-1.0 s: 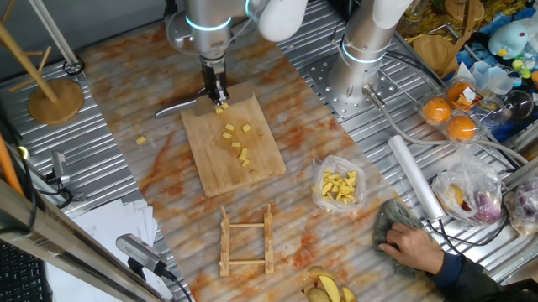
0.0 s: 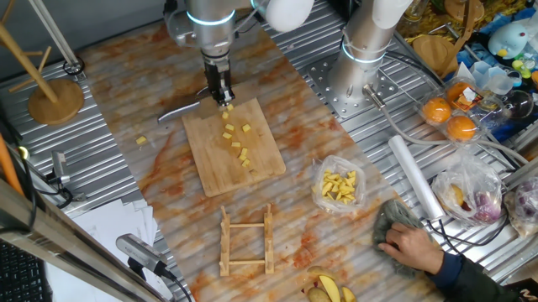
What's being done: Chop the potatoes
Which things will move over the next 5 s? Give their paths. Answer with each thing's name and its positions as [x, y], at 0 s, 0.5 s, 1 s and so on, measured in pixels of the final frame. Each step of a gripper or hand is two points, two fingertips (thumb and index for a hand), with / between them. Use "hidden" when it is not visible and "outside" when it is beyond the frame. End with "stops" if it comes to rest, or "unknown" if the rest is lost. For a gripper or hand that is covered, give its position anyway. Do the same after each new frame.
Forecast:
steel cleaver knife: [215, 103] [208, 115] [213, 128] [215, 132] [216, 133] [217, 136] [218, 139] [227, 163] [235, 186] [235, 188] [234, 191]
yellow potato cube: [230, 107] [224, 120] [230, 134] [235, 148] [235, 152] [235, 152] [235, 152] hidden hidden hidden hidden
human hand on the left: outside [324, 220]/[327, 201] [235, 154]/[233, 138] [227, 159]/[231, 148] [311, 198]/[316, 176] outside outside outside outside outside outside
gripper: [223, 109]/[223, 109] [216, 122]/[216, 122] [221, 135]/[221, 135] [225, 139]/[225, 139] [225, 140]/[225, 140] [225, 140]/[225, 139] [227, 141]/[227, 140] [239, 168]/[239, 167] [246, 190]/[246, 190] stops

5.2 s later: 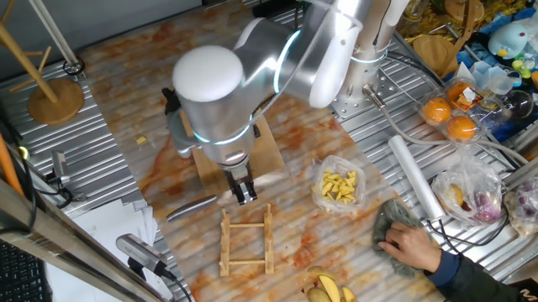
steel cleaver knife: [233, 193] [234, 199] [229, 207] [227, 210] [225, 213] [223, 215] [223, 215] [223, 218] [224, 220] stops
gripper: [246, 195]/[246, 195] [247, 203]/[247, 203] [242, 211]/[242, 210] [240, 215]/[239, 215] [238, 217]/[238, 217] [235, 219]/[234, 219] [233, 220]/[233, 219] [235, 222]/[235, 222] [236, 224]/[236, 224] [236, 226]/[236, 226] [238, 231]/[235, 219]

